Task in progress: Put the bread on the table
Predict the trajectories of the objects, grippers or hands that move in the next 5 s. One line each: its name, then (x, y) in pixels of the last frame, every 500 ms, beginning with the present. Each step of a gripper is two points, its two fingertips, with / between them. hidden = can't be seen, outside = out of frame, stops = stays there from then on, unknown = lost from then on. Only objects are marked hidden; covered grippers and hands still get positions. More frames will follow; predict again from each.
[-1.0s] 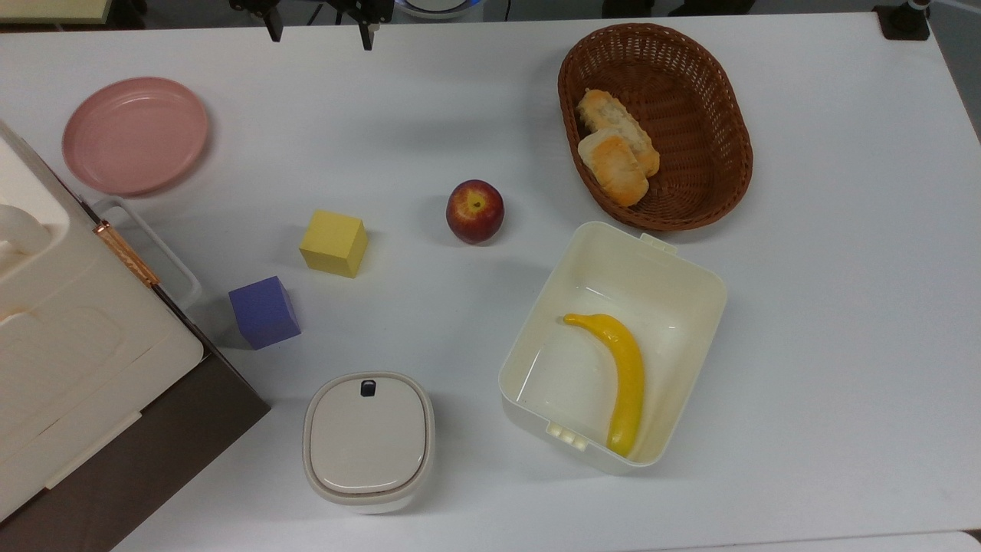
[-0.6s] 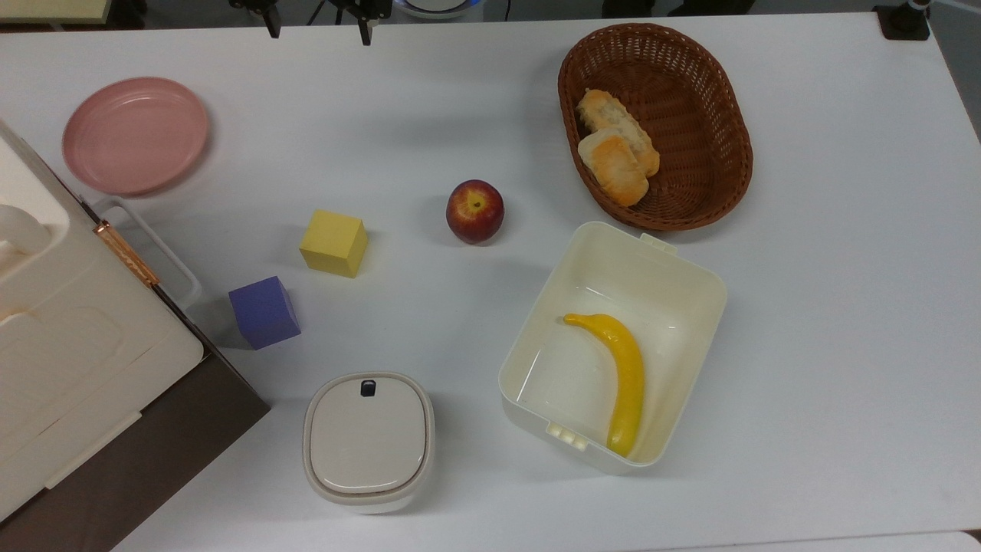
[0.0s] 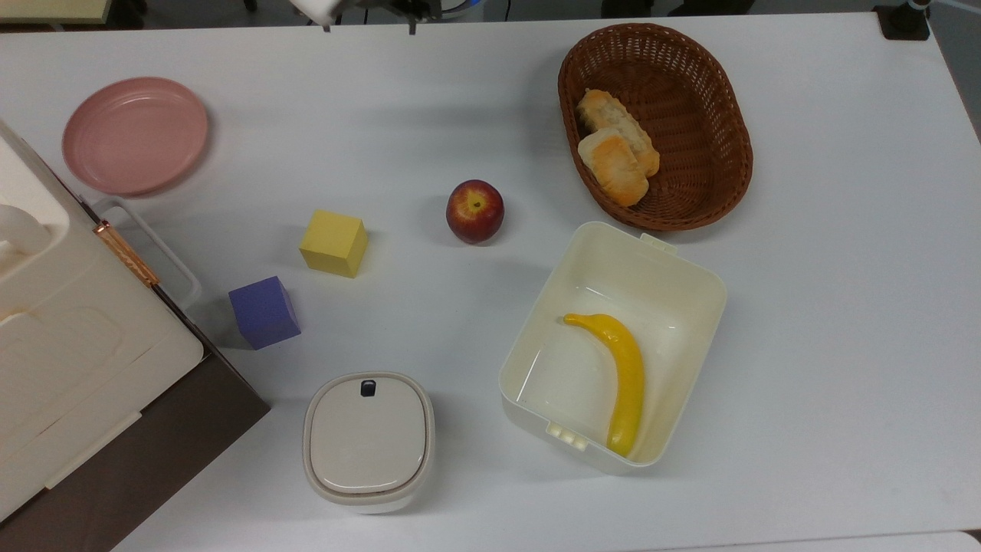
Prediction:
smooth golden bread roll: (613, 167) (613, 167) (613, 167) (613, 167) (613, 167) (613, 167) (613, 167) (613, 167) (615, 169) (629, 167) (586, 133)
gripper: (331, 25)/(408, 28) (299, 17)/(380, 24) (291, 23)/(373, 30) (271, 47)/(354, 52) (306, 104)/(382, 105) (449, 121)/(521, 110) (538, 119)/(603, 99) (564, 139)/(622, 116) (579, 154)/(618, 139) (602, 148)/(624, 140) (557, 101)/(584, 94)

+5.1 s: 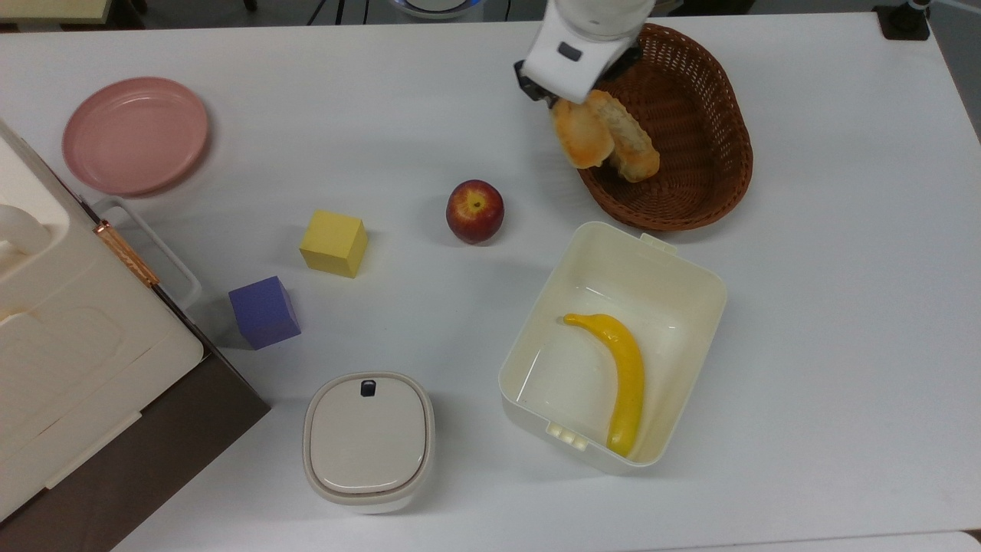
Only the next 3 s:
smooth golden bread roll: (579, 129) (544, 125) (483, 132) (433, 136) (417, 139) stops
gripper: (550, 99)/(576, 93) (517, 95)/(546, 90) (453, 103)/(485, 100) (398, 103)/(458, 100) (364, 90)/(441, 89) (291, 28)/(375, 34) (287, 23)/(371, 30)

